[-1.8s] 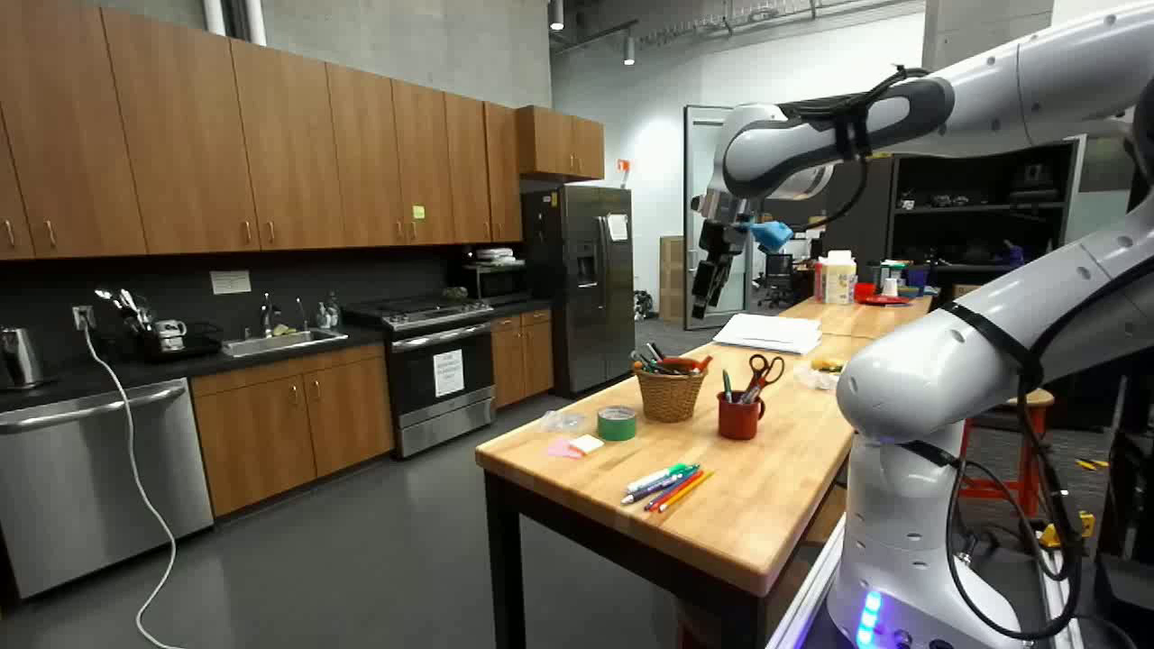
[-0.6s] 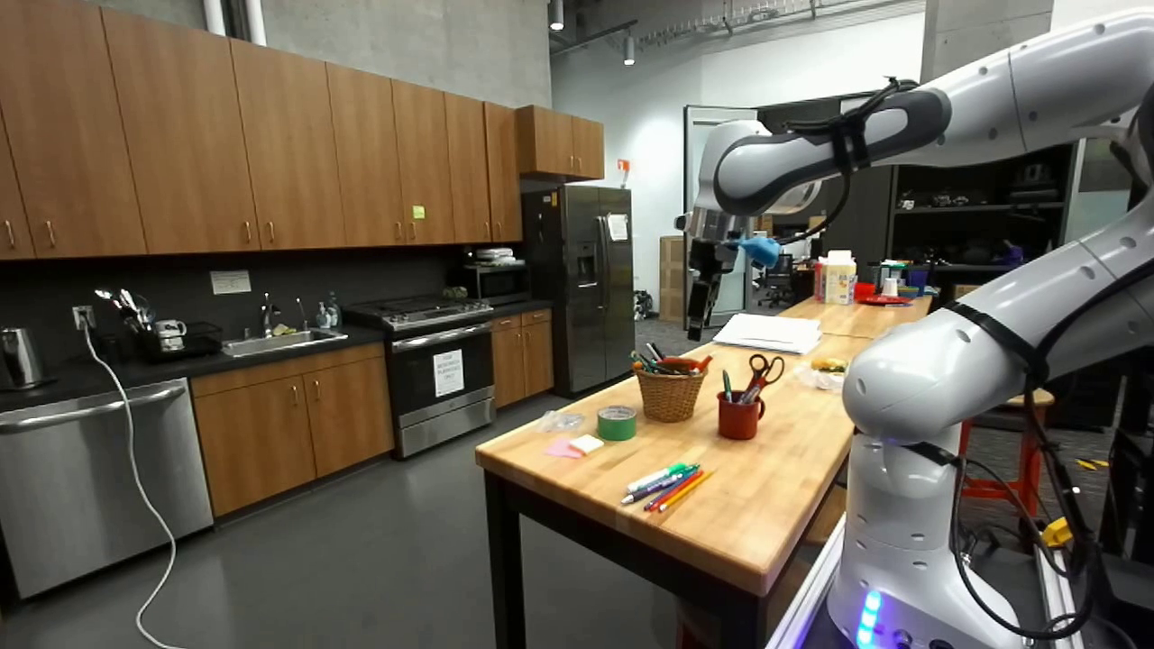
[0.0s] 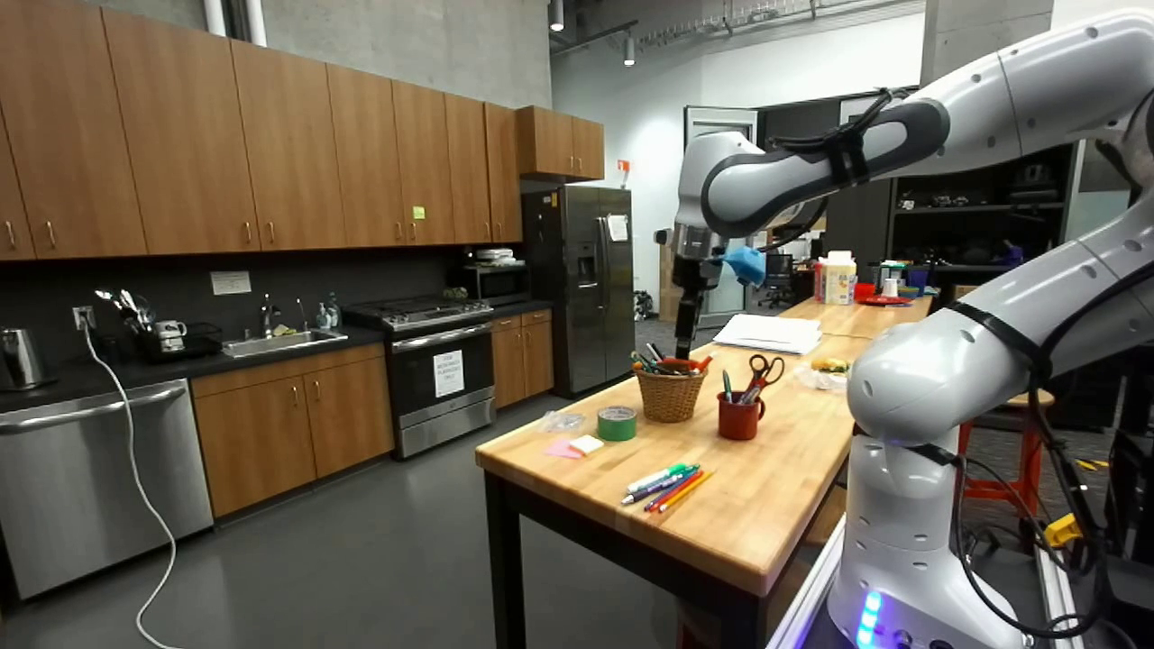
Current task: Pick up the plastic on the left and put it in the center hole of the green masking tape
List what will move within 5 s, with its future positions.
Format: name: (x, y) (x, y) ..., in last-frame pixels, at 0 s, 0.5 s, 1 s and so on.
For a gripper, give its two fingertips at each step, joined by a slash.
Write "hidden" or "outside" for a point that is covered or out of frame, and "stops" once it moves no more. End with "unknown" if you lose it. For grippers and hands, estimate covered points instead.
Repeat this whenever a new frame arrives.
gripper: (688, 342)/(681, 360) (657, 352)/(652, 375) (630, 376)/(627, 402) (596, 381)/(593, 406) (562, 374)/(558, 397) (560, 375)/(555, 398) (559, 370)/(552, 392) (556, 371)/(549, 391) (555, 385)/(548, 404) (559, 396)/(552, 415) (565, 407)/(558, 425)

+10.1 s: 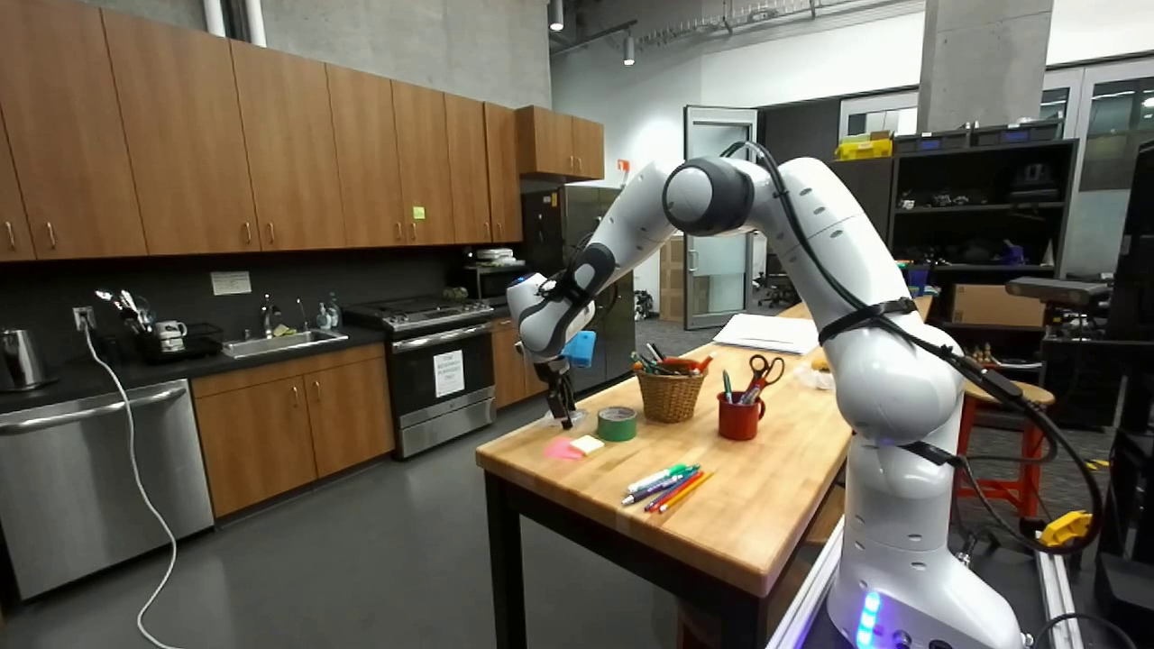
clear plastic bag: (564, 418) (563, 417) (560, 416) (558, 416) (555, 416) (552, 407) (547, 390) (559, 384) (571, 380) (581, 379) (592, 382)
gripper: (573, 410)/(569, 426) (571, 419)/(570, 423) (570, 422)/(570, 422) (559, 422)/(559, 422) (560, 411)/(560, 411) (559, 393)/(559, 393) (559, 371)/(559, 372) (573, 364)/(573, 364) (586, 365)/(586, 365) (597, 363)/(597, 363) (605, 366)/(605, 366)

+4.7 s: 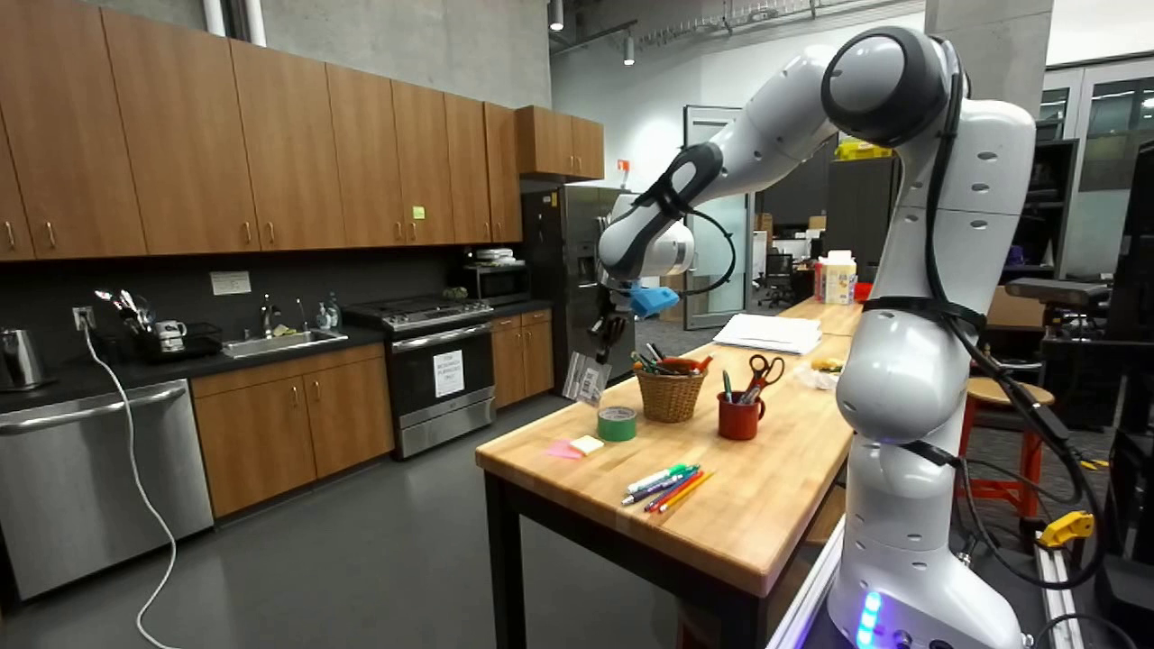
clear plastic bag: (586, 379) (597, 384) (606, 390) (608, 396) (610, 403) (614, 410) stops
gripper: (601, 363)/(601, 364) (609, 369)/(609, 369) (615, 377)/(615, 377) (618, 384)/(618, 384) (620, 397)/(620, 398) (619, 409)/(619, 410) (618, 414)/(618, 414) (619, 415)/(613, 419) (617, 396)/(600, 406) (609, 385)/(589, 398) unknown

